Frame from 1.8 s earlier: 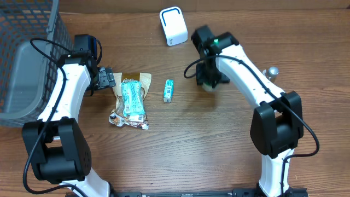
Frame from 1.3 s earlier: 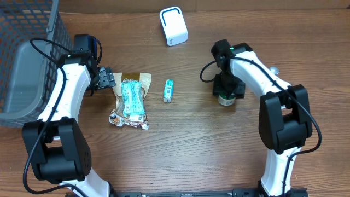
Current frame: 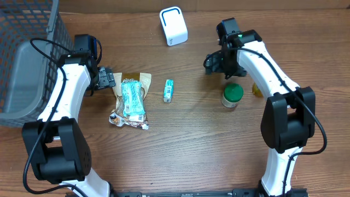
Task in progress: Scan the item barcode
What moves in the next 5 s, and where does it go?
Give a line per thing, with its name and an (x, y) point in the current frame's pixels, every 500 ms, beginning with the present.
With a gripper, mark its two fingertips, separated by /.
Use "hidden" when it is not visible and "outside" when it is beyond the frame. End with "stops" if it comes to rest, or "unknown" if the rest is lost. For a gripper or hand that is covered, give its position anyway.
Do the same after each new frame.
green-lidded jar: (232, 95) (232, 96) (232, 96) (232, 96) (237, 96) (242, 96) (246, 96) stops
robot's right gripper: (208, 72)/(231, 73) (186, 87)/(202, 86) (181, 100)/(203, 97) (208, 101)/(223, 100) (221, 94)/(236, 95) (211, 93)/(229, 95) (183, 87)/(206, 91) (178, 85)/(201, 89) (177, 82)/(199, 86) stops

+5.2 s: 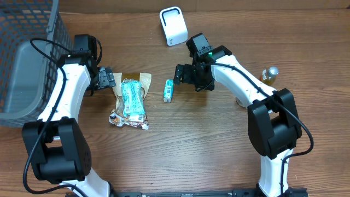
robot's right gripper: (176, 82)/(199, 86) (175, 81)/(197, 85) (155, 77)/(173, 78) (135, 94)/(156, 89) (142, 93)/(165, 88) (145, 92)/(168, 87) (144, 89)/(167, 86) (143, 87)/(166, 85) (142, 87)/(166, 86) stops

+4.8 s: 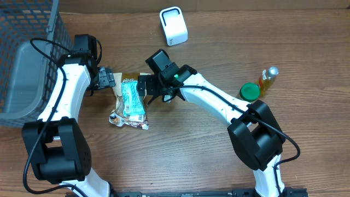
small teal tissue pack: (168, 91) (168, 91) (180, 92) (183, 92) (183, 92) (183, 92) (183, 92) (183, 92) (183, 92) hidden hidden
robot's right gripper: (141, 89)/(164, 87) (142, 90)/(165, 89) (152, 90)/(175, 90) (179, 89)/(202, 91) (184, 85)/(208, 88) (182, 87)/(197, 89) (163, 92)/(178, 90) (166, 91)/(180, 88) (170, 89)/(182, 87) stops

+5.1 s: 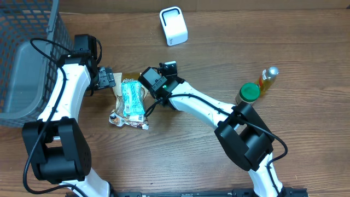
robot's right gripper: (172, 90)/(182, 88) (177, 94)/(184, 93) (179, 94)/(184, 93) (176, 94)/(184, 91) (176, 94)/(183, 91) (178, 93)/(182, 92) (179, 94)/(188, 91) (178, 92)/(187, 88) (178, 94)/(187, 89) (183, 94)/(189, 91) (186, 93)/(186, 92)

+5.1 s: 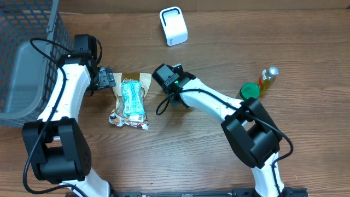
small teal tissue pack: hidden (185, 88) (170, 53) (167, 26) (171, 18) (175, 13) (177, 17) (176, 32) (191, 66) (208, 90) (213, 94)
robot's right gripper: (185, 93)/(186, 93) (184, 86)/(184, 86) (169, 49)/(169, 49) (169, 22)/(169, 22) (173, 16)/(173, 16) (180, 14)/(180, 14) (181, 15)/(181, 15) (176, 25)/(176, 25) (191, 58)/(191, 58) (210, 88)/(216, 89) (209, 85)/(221, 87)

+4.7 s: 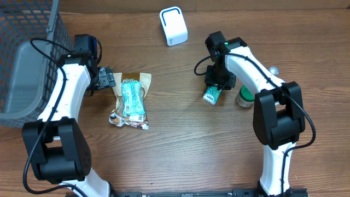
small teal tissue pack: (213, 94) (213, 94) (213, 94) (215, 94) (222, 95) stops
robot's right gripper: (212, 86)/(222, 88) (205, 86)/(217, 87) (193, 83)/(205, 84) (189, 88)/(201, 88) (204, 92)/(216, 93) (185, 91)/(197, 92) (157, 85)/(168, 85) (155, 89)/(173, 86) (157, 86)/(176, 82) stops

